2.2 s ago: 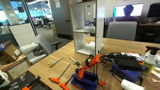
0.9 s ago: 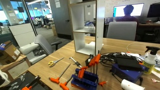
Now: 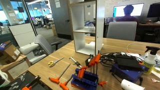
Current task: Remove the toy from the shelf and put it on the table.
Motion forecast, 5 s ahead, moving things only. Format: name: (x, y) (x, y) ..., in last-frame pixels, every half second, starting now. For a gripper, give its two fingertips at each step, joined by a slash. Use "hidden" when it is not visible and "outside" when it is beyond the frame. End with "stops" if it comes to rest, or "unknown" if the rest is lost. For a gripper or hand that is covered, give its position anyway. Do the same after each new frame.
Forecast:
orange plush toy with green leaves: hidden hidden (75, 1) (73, 12) (73, 29) (74, 41) (76, 48) (77, 53) (78, 55) (78, 56) (79, 57)
gripper: outside outside outside (72, 9)/(71, 9) (72, 26)/(71, 25) (73, 38)/(72, 38) (75, 46)/(74, 46) (77, 52)/(76, 51) (80, 53)/(79, 53) (81, 54)/(78, 52) (81, 51)/(76, 49)

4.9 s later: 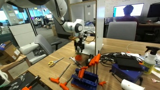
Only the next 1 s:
gripper: (81, 52)/(76, 50) (80, 40)/(75, 38) (75, 28)/(68, 28)

